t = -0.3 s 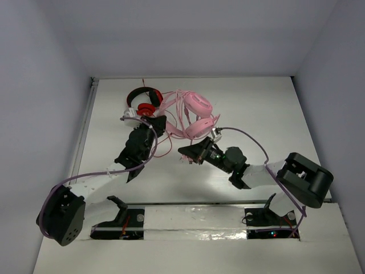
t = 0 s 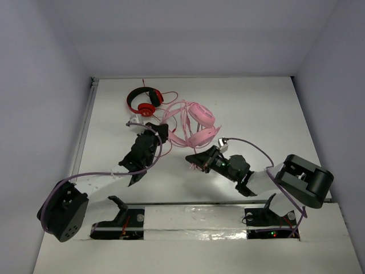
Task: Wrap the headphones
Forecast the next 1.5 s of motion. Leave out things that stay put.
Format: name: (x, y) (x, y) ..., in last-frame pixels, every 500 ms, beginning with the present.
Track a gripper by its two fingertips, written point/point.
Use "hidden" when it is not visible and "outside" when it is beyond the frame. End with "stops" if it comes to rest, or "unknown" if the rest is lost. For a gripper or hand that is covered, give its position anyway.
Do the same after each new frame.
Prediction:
pink headphones: (191, 124) (205, 137) (214, 130) (220, 125)
robot's left gripper: (164, 124)/(166, 123) (181, 135)/(183, 134) (192, 124)/(194, 123) (188, 121)/(203, 117)
robot's right gripper: (185, 158)/(185, 158) (195, 164)/(196, 169) (225, 135)/(226, 139) (256, 130)/(256, 130)

